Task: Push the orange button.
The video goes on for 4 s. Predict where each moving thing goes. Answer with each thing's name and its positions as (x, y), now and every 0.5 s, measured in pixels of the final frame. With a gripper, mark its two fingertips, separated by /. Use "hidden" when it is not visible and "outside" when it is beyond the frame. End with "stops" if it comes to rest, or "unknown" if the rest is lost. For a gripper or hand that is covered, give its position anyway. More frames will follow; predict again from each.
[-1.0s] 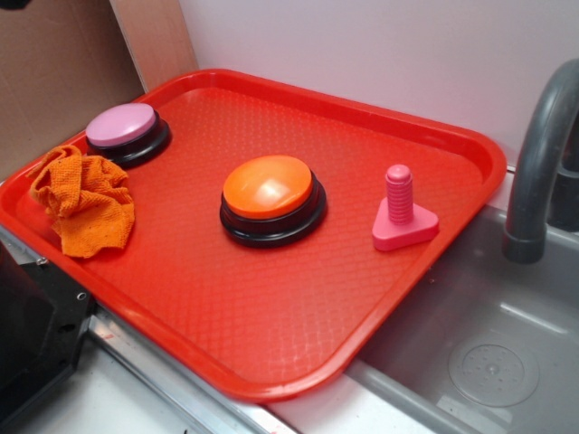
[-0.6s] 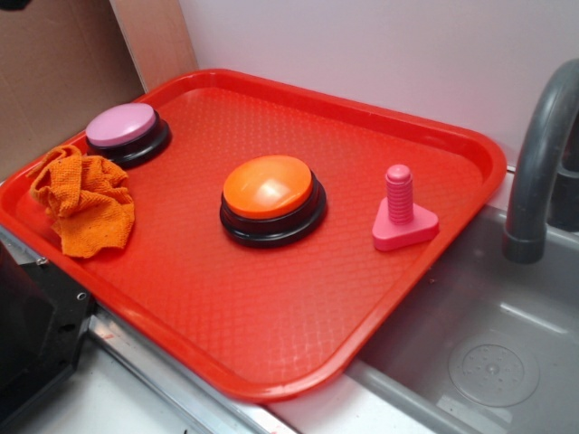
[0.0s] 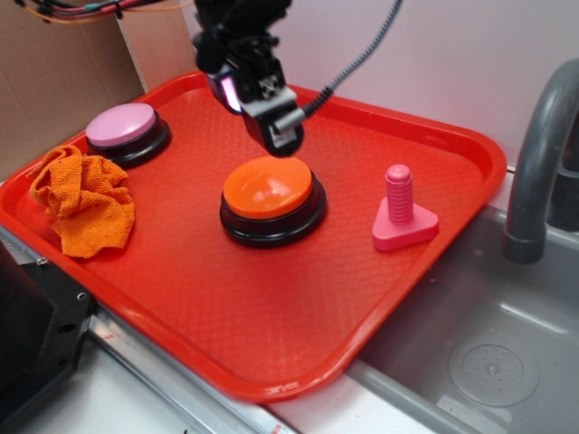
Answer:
orange button with black base: (273, 201) (273, 201) (280, 198) (288, 193) stops
robot's right gripper: (245, 109)/(281, 138) (245, 165)/(275, 198) (237, 194)/(265, 228) (234, 167)/(263, 203) (214, 107)/(243, 141) (191, 80)/(222, 112) (184, 74)/(214, 106) (168, 54)/(201, 84) (165, 48)/(196, 80)

